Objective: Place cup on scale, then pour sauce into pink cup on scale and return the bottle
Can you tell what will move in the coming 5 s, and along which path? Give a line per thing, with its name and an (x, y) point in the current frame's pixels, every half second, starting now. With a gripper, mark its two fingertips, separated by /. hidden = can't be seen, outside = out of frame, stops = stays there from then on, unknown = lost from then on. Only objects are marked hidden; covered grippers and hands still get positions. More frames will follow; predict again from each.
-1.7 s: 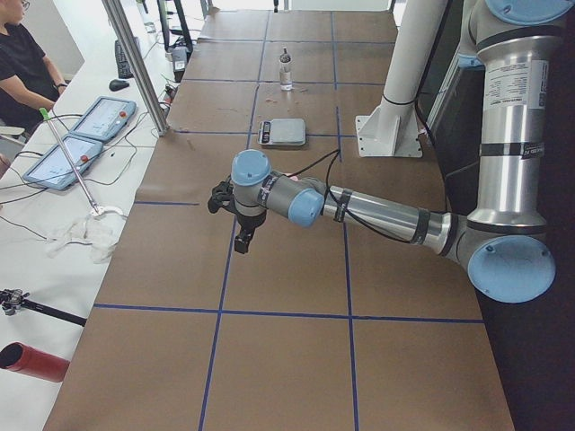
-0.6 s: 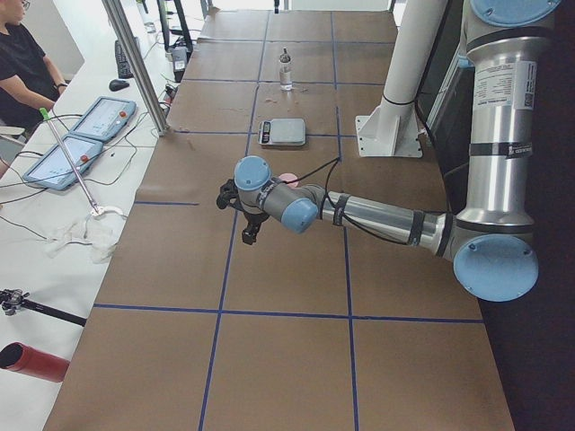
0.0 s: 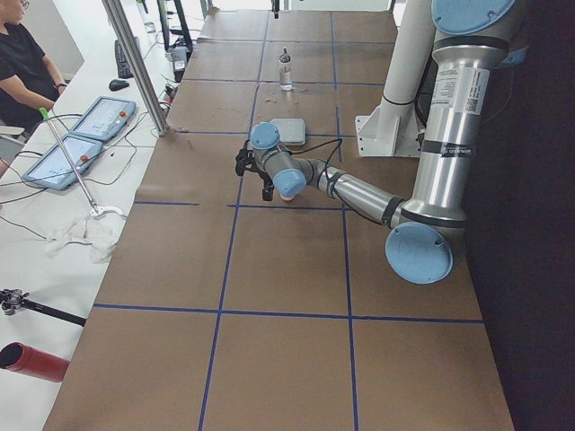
pink cup: (287, 187) (287, 187) (287, 187) (287, 187) (282, 164) (280, 148) (282, 136) (283, 125) stops
robot's left gripper: (270, 198)/(275, 176) (281, 197)/(284, 175) (285, 199)/(289, 179) (288, 197)/(290, 184) (288, 183)/(288, 183) (282, 136)/(282, 135) (288, 123)/(288, 123) (289, 123)/(289, 122) (288, 124)/(288, 123) (287, 121)/(286, 114) (276, 114)/(275, 104)
robot's right gripper: (279, 20)/(276, 13) (279, 20)/(276, 14) (280, 21)/(277, 15) (280, 21)/(277, 15) (280, 21)/(278, 16) (281, 21)/(278, 16) (281, 21)/(278, 17) (281, 22)/(279, 17) (281, 22)/(279, 17) (281, 22)/(279, 18) (280, 28)/(279, 27)

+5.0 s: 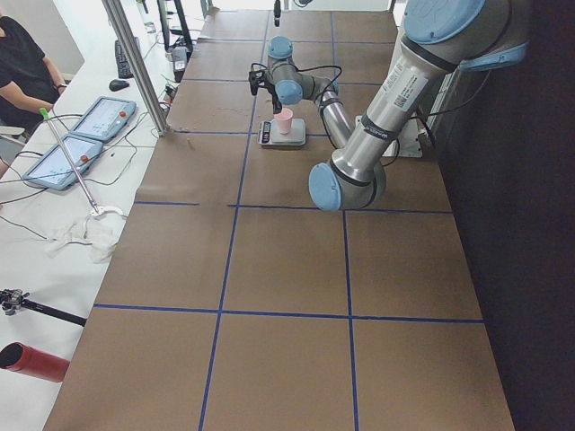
robot's left gripper: (276, 114)/(275, 104) (271, 116)/(270, 105) (265, 117)/(264, 106) (252, 132)/(252, 121) (241, 151)/(243, 140) stops
robot's right gripper: (280, 28)/(279, 26) (290, 39)/(291, 38) (304, 49)/(303, 46) (308, 64)/(306, 58) (306, 68)/(306, 60) (302, 72)/(302, 63) (301, 76)/(300, 66) (299, 76)/(298, 66) (294, 75)/(295, 64) (290, 78)/(291, 67) (289, 78)/(290, 67)

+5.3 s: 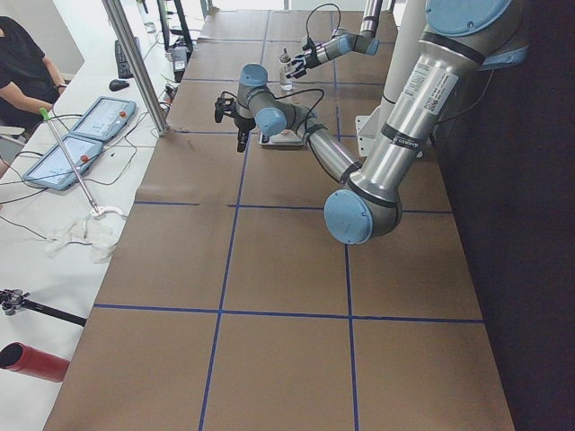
robot's right gripper: (288, 78)/(289, 67) (286, 76)/(287, 65) (284, 79)/(285, 68) (282, 79)/(283, 70) (278, 74)/(278, 66) (277, 76)/(276, 65) (274, 80)/(273, 67) (278, 83)/(276, 69) (280, 87)/(279, 73) (274, 84)/(273, 70) (271, 81)/(271, 67)

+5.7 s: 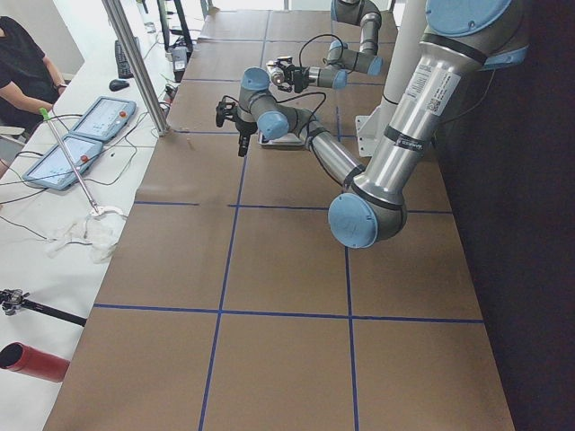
robot's right gripper: (271, 81)/(270, 67) (270, 81)/(270, 67) (270, 81)/(269, 68) (270, 80)/(268, 68) (269, 79)/(268, 67) (269, 78)/(268, 66) (269, 77)/(268, 66) (269, 78)/(268, 65) (272, 84)/(271, 69) (275, 92)/(275, 80) (274, 80)/(276, 71)

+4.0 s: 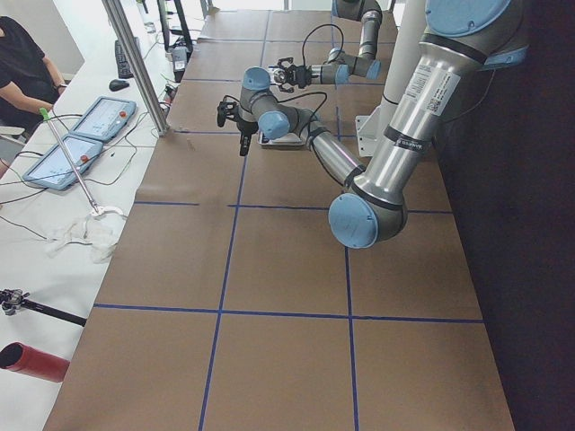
robot's right gripper: (272, 84)/(271, 69) (275, 92)/(275, 80) (274, 79)/(276, 71) (275, 73)/(279, 67) (276, 72)/(281, 66) (277, 73)/(282, 66) (279, 74)/(283, 68) (280, 76)/(285, 69) (281, 76)/(285, 69) stops

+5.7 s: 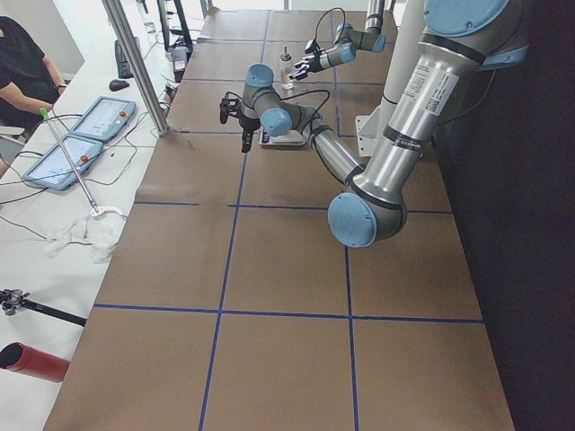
robot's left gripper: (245, 152)/(246, 140) (245, 152)/(247, 140) (246, 151)/(248, 139) (247, 154)/(248, 142) (243, 164)/(247, 153) (232, 184)/(237, 173) (217, 218)/(225, 206) (221, 241)/(230, 227) (240, 249)/(247, 234) (242, 262)/(248, 245) (237, 284)/(244, 256)
robot's right gripper: (292, 78)/(297, 68) (298, 76)/(302, 65) (300, 67)/(303, 56) (299, 63)/(302, 52) (292, 59)/(294, 48) (282, 46)/(283, 34) (269, 30)/(269, 17) (271, 15)/(268, 4) (283, 15)/(277, 7) (284, 8)/(278, 2) (284, 7)/outside

